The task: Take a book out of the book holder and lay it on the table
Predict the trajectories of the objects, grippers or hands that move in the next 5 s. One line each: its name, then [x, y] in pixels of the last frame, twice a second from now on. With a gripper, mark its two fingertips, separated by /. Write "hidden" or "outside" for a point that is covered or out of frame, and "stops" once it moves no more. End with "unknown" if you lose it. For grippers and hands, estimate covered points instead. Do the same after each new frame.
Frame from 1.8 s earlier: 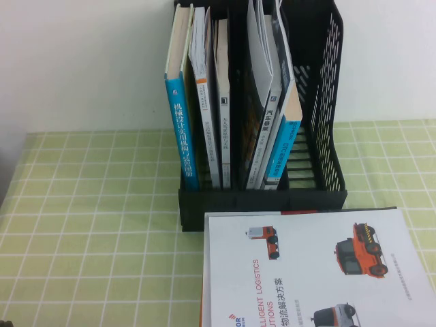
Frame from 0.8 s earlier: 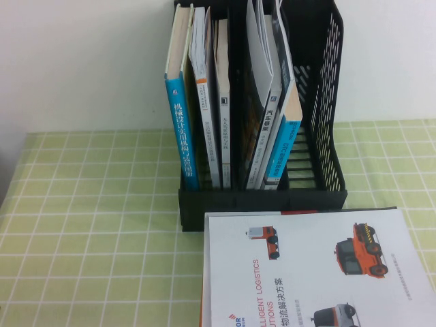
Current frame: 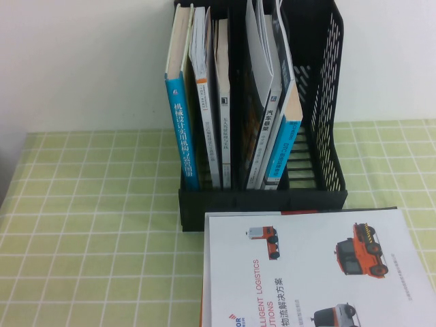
blue and grey book: [283, 109] [283, 109] [283, 109] [283, 109] [281, 110] [279, 110] [280, 113] [283, 117] [286, 121] [305, 144] [334, 179]
magazine with dark photo cover: [256, 99] [256, 99] [256, 99] [255, 99] [251, 100] [248, 101] [244, 101] [241, 101] [238, 101] [245, 100] [257, 99]
white book with black spine lettering: [267, 104] [267, 104] [267, 104] [266, 104] [262, 104] [258, 104] [255, 104] [252, 104] [249, 104] [255, 104] [269, 105]
thin dark blue booklet: [277, 94] [277, 94] [277, 94] [276, 94] [272, 94] [268, 94] [264, 94] [261, 94] [258, 94] [265, 94] [280, 95]
robot's left gripper: outside outside outside [162, 84]/[162, 84] [297, 42]/[297, 42] [320, 68]/[320, 68] [300, 62]/[300, 62] [290, 59]/[290, 59] [288, 58]/[288, 58] [279, 56]/[279, 56] outside
robot's right gripper: outside outside outside [389, 160]/[390, 160] [318, 190]/[346, 181] [304, 185]/[334, 176] [274, 157]/[302, 151] [268, 142]/[296, 136] [269, 141]/[286, 137] [277, 100]/[290, 97] outside

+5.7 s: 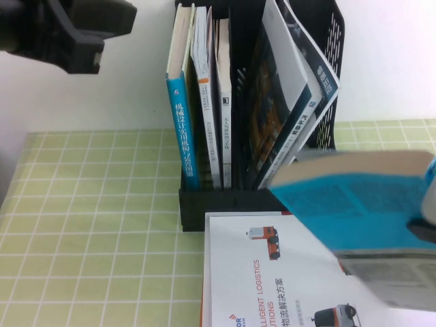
blue and grey book: [375, 228] [353, 245] [332, 262] [325, 276] [326, 281] stops
robot's left gripper: [138, 18]/[138, 18] [142, 32]/[142, 32] [134, 29]/[134, 29] [102, 74]/[102, 74] [64, 292]/[64, 292] [53, 300]/[53, 300] [56, 301]/[56, 301] [43, 306]/[43, 306] outside stops
robot's right gripper: [416, 221]/[426, 203] [357, 220]/[357, 199] [292, 284]/[291, 267] outside/[279, 320] outside outside outside outside outside outside outside

